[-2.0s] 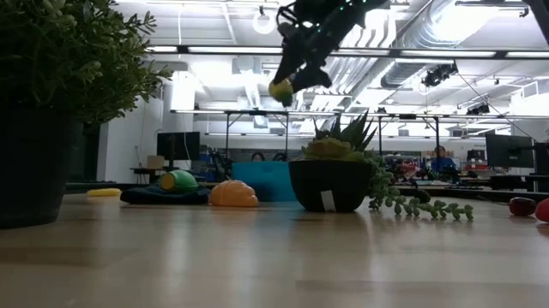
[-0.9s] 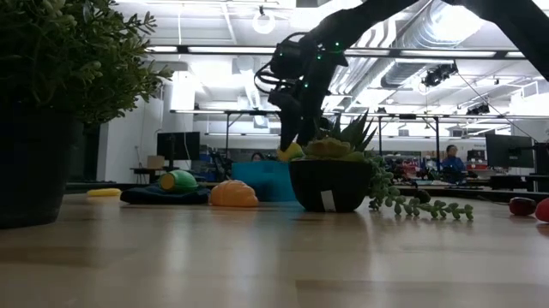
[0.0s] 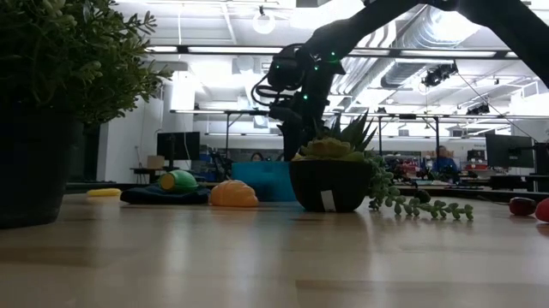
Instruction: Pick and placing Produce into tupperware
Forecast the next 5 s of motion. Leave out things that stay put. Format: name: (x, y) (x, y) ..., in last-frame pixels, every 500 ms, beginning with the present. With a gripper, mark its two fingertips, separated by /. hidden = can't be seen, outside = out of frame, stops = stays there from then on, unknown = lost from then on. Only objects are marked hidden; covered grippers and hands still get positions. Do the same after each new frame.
robot's left gripper: (132, 61)/(129, 40) (132, 61)/(129, 40) (132, 61)/(129, 40) (132, 61)/(129, 40) (132, 61)/(129, 40) (133, 62)/(130, 41) (137, 51)/(133, 30) outside outside (77, 13)/outside (89, 39)/(92, 29)
robot's right gripper: (288, 164)/(299, 166) (288, 164)/(299, 166) (284, 162)/(297, 165) (283, 162)/(297, 165) (273, 145)/(286, 151) (246, 76)/(259, 87) (236, 46)/(250, 60) (226, 35)/(240, 52) (226, 34)/(240, 51) (253, 46)/(266, 60) (311, 53)/(322, 61)

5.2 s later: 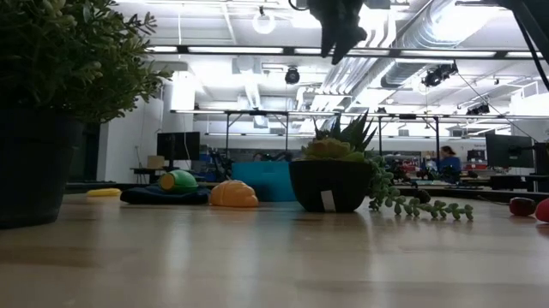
robot's left gripper: (91, 43)/(95, 33) (80, 41)/(84, 31) outside outside outside (98, 6)/(103, 2) (106, 5)/outside outside outside (159, 39)/(164, 33) (135, 96)/(141, 91)
robot's right gripper: (324, 58)/(334, 64) (343, 52)/(352, 59) (361, 28)/(370, 37) (375, 60)/(385, 68) (403, 86)/(414, 95) (402, 85)/(412, 95) (400, 85)/(411, 94) stops

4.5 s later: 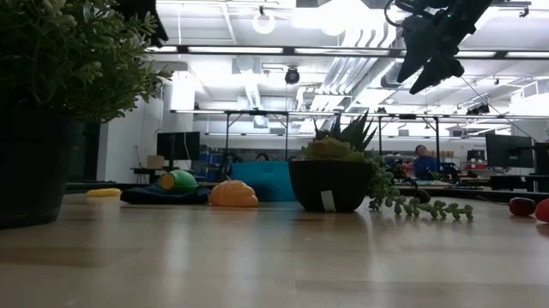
robot's left gripper: (159, 39)/(164, 33) (135, 96)/(141, 91) (116, 123)/(124, 119) (97, 139)/(106, 137) (95, 151)/(105, 150) (92, 156)/(104, 156) (89, 166)/(100, 165) stops

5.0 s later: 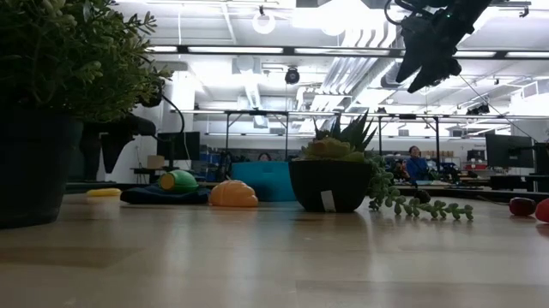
robot's left gripper: (91, 166)/(104, 166) (94, 166)/(107, 165) (93, 166)/(108, 165) (95, 166)/(110, 165) (91, 166)/(106, 165) (91, 165)/(104, 165) (78, 177)/(92, 178) (83, 180)/(96, 182) (88, 179)/(101, 181) stops
robot's right gripper: (397, 83)/(408, 93) (393, 79)/(405, 91) (390, 73)/(399, 86) (386, 68)/(394, 82) (386, 68)/(394, 82) (385, 68)/(394, 82) (383, 66)/(392, 80) (381, 64)/(390, 79) stops

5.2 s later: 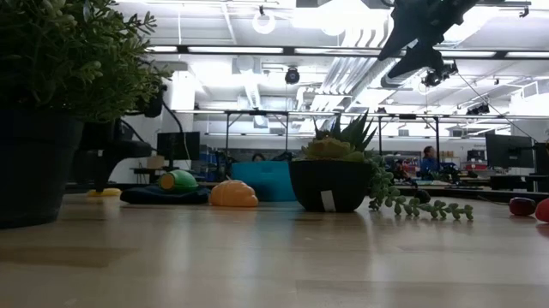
slender yellow toy corn: (104, 192) (104, 192) (104, 192) (104, 192) (108, 192) (114, 189) (136, 176) (154, 158) (176, 138) (202, 118) (219, 103)
robot's left gripper: (81, 183)/(95, 185) (78, 188)/(92, 189) (85, 188)/(97, 189) (87, 188)/(97, 189) (95, 188)/(96, 189) (103, 185)/(104, 185) (127, 171)/(128, 171) (141, 153)/(142, 153) (167, 132)/(167, 131) (195, 111)/(195, 111) (208, 97)/(209, 97)

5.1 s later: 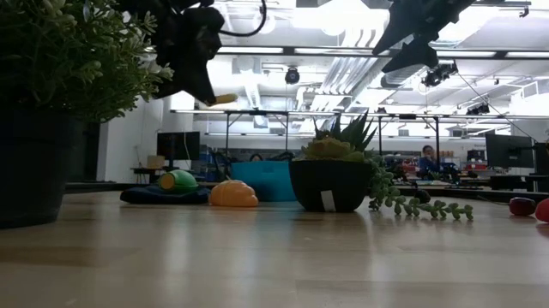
slender yellow toy corn: (222, 100) (223, 64) (207, 14) (210, 24) (230, 60) (248, 82) (265, 97) (275, 122) (281, 136) (287, 151) hidden
robot's left gripper: (213, 94)/(213, 94) (217, 59)/(218, 58) (203, 8)/(203, 7) (201, 20)/(201, 20) (224, 59)/(224, 59) (240, 78)/(240, 78) (260, 90)/(261, 89) (268, 117)/(268, 117) (275, 143)/(276, 143) (278, 146)/(278, 146) (272, 159)/(273, 159)

